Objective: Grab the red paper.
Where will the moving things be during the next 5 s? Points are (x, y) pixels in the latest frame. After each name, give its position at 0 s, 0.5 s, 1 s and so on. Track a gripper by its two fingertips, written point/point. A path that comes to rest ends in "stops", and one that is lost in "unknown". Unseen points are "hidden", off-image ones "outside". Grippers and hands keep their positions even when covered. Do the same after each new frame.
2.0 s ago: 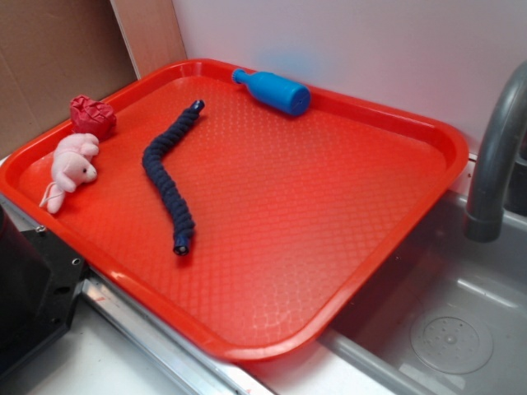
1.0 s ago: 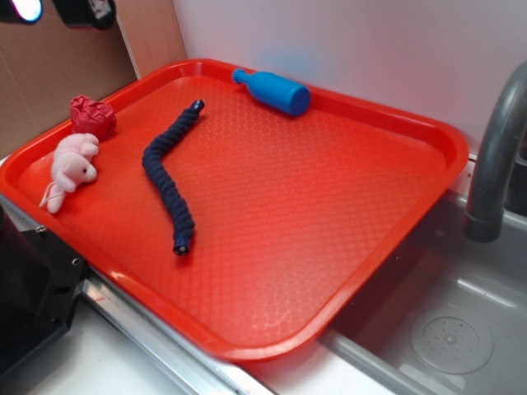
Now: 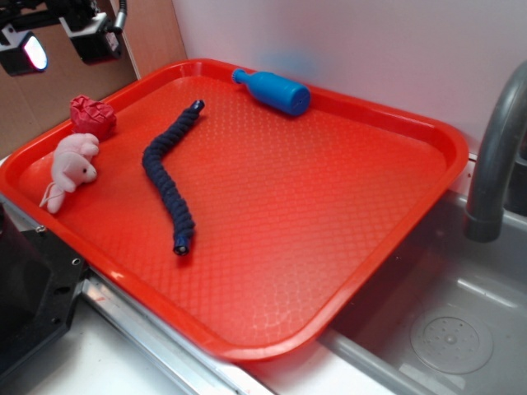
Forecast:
crumpled red paper: (92, 117) (92, 117) (92, 117) (101, 111) (118, 104) (115, 102) (116, 101) (128, 93) (140, 85) (155, 77) (201, 63)
robot's right gripper: (47, 67)/(107, 56) (47, 66)/(107, 56) (86, 103)/(141, 95) (109, 125)/(162, 120) (107, 125)/(159, 124) (83, 123)/(135, 119) (69, 114)/(122, 108) (86, 112)/(137, 108) (97, 106)/(147, 103) (111, 104)/(148, 103) (123, 104)/(139, 103)

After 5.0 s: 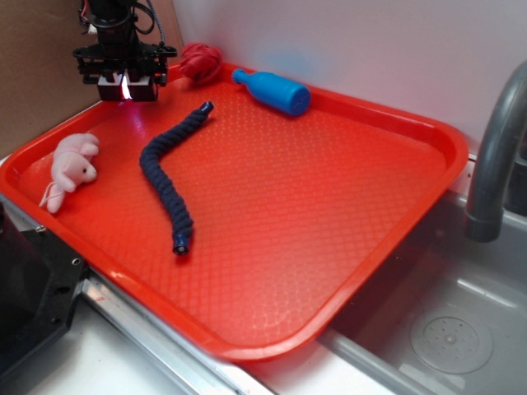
crumpled red paper: (201, 63) (203, 68) (203, 68) (203, 68) (203, 68) (203, 68) (203, 68) (201, 66) (195, 64) (191, 69) (189, 71)
robot's right gripper: (123, 104)/(139, 103) (124, 105)/(137, 104) (113, 112)/(130, 111) (105, 75)/(149, 67) (130, 71)/(181, 64) (145, 63)/(195, 56) (172, 71)/(220, 65) (183, 71)/(230, 67) (175, 66)/(220, 61) (174, 71)/(218, 70) (176, 74)/(215, 73)

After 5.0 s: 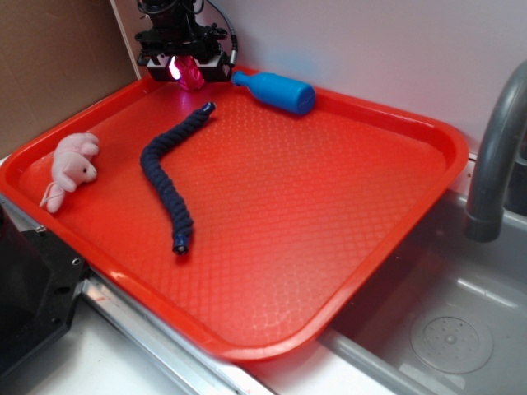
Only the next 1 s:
crumpled red paper: (189, 71) (173, 74) (149, 78)
robot's right gripper: (176, 74)/(215, 73) (181, 75)/(207, 74) (151, 76)/(180, 76)

